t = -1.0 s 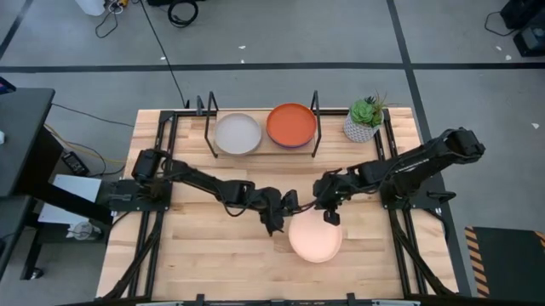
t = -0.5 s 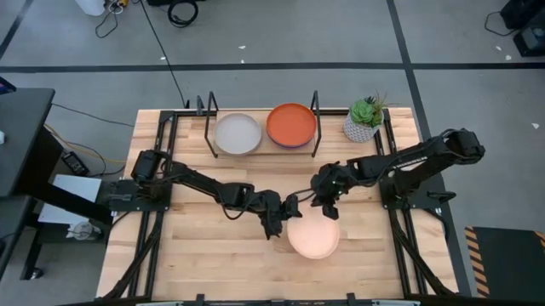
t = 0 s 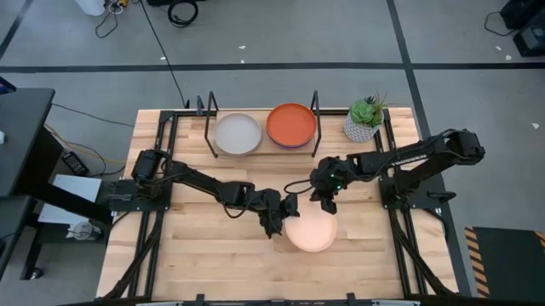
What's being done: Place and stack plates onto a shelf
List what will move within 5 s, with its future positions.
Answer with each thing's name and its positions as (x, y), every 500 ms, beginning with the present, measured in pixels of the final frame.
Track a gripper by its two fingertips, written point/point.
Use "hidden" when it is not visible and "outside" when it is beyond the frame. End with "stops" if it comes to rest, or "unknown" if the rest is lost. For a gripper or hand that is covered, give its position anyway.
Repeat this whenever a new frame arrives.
pale pink plate: (310, 226) (307, 216) (289, 180) (255, 134) (243, 128) (239, 132) stops
robot's left gripper: (300, 216)/(295, 218) (296, 217)/(294, 218) (278, 182)/(276, 185) (247, 141)/(247, 143) (240, 137)/(240, 140) (243, 144)/(243, 152) (248, 132)/(251, 141) (260, 129)/(262, 137) (264, 128)/(267, 136) (278, 139)/(279, 147) (268, 144)/(269, 150)
robot's right gripper: (311, 201)/(311, 200) (313, 196)/(313, 194) (322, 183)/(322, 179) (321, 193)/(322, 189) (319, 196)/(320, 193) (319, 197)/(319, 193) (319, 199)/(320, 195) (319, 199)/(320, 195) (320, 199)/(320, 196) (323, 191)/(324, 187) (319, 194)/(320, 191)

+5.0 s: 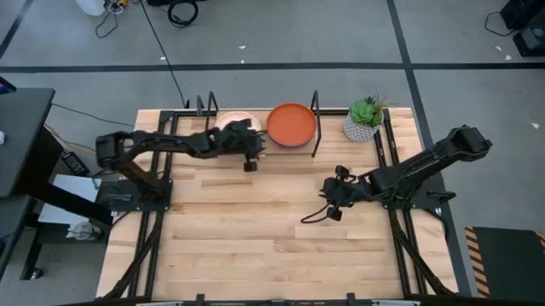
robot's left gripper: (268, 144)/(269, 150) (250, 147)/(251, 152) (233, 153)/(234, 159) (220, 156)/(221, 161) (209, 154)/(211, 159) (209, 157)/(210, 162) (209, 162)/(209, 163) stops
robot's right gripper: (319, 194)/(320, 191) (319, 190)/(319, 187) (326, 168)/(326, 167) (335, 157)/(336, 156) (341, 152)/(342, 151) (346, 154)/(346, 153) (342, 152)/(342, 151) stops

